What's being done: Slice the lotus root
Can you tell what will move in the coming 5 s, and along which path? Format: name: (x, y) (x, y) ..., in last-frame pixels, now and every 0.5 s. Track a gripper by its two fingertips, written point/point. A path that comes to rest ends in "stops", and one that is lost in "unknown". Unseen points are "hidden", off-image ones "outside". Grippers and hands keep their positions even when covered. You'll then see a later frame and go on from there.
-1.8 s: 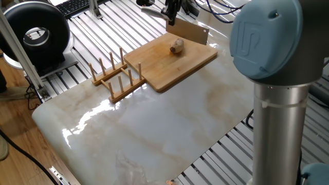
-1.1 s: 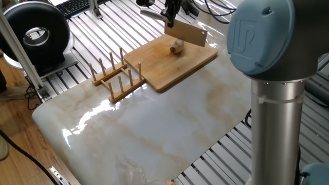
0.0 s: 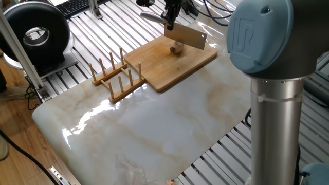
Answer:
steel cleaver: (179, 33) (180, 33) (183, 33) (184, 33) stops

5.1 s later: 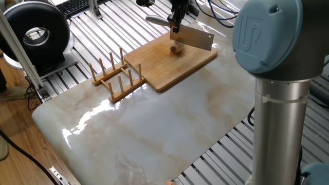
steel cleaver: (186, 34) (185, 36) (184, 36) (183, 35) (182, 33) (182, 33) (182, 32) stops

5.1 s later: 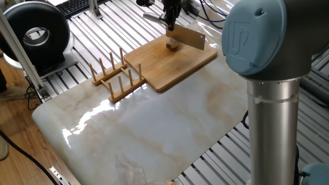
steel cleaver: (179, 33) (178, 34) (177, 35) (176, 35) (176, 35) (176, 35) (176, 35) (176, 35) (176, 36) (175, 37) (173, 39)
gripper: (170, 31)/(170, 31) (170, 30)/(170, 29) (168, 31)/(168, 31) (168, 32)/(168, 32) (168, 32)/(168, 32) (167, 32)/(168, 32) (167, 32)/(167, 32) (167, 33)/(167, 33) (166, 32)/(166, 32) (164, 34)/(165, 34) (163, 37)/(163, 37)

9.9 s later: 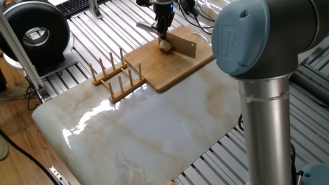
steel cleaver: (172, 42) (172, 42) (172, 42) (172, 40) (170, 41) (169, 41) (165, 40) (165, 39) (167, 38) (169, 36) (172, 33)
gripper: (163, 39)/(163, 39) (163, 38)/(164, 38) (163, 40)/(164, 39) (164, 37)/(164, 37) (161, 37)/(162, 37) (159, 37)/(160, 37) (155, 36)/(155, 36) (155, 36)/(155, 36) (158, 35)/(158, 35) (161, 33)/(161, 33) (164, 28)/(164, 28)

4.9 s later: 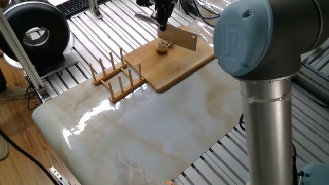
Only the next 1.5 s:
steel cleaver: (171, 33) (173, 30) (173, 28) (172, 26)
gripper: (163, 30)/(163, 30) (164, 26)/(165, 26) (163, 23)/(163, 23) (163, 20)/(163, 20)

